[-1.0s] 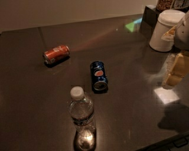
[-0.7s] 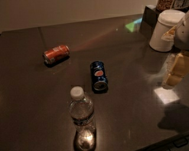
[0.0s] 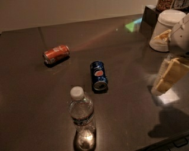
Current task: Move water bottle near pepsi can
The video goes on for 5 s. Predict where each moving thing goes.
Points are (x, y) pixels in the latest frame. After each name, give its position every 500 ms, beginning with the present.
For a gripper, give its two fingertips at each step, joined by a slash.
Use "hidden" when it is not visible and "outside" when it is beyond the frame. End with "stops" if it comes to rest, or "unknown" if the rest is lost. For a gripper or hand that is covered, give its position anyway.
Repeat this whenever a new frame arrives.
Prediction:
clear plastic water bottle: (82, 112) (82, 112) (82, 112) (82, 112) (82, 112) (82, 112) (86, 107) (94, 98) (109, 85) (112, 79) (113, 77)
robot gripper: (151, 41)/(155, 93) (131, 49)/(135, 104) (110, 57)/(115, 119) (96, 65)/(102, 132) (85, 71)/(90, 145) (79, 83)/(80, 134) (83, 84)/(79, 118) (93, 76)/(88, 104) (110, 64)/(103, 87) (113, 61)/(106, 81) (116, 57)/(108, 84)

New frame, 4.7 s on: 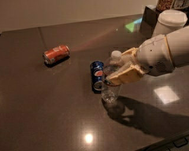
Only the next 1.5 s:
robot gripper: (114, 60)/(107, 78) (117, 56)/(109, 86) (120, 53)/(112, 94) (121, 50)/(114, 100)

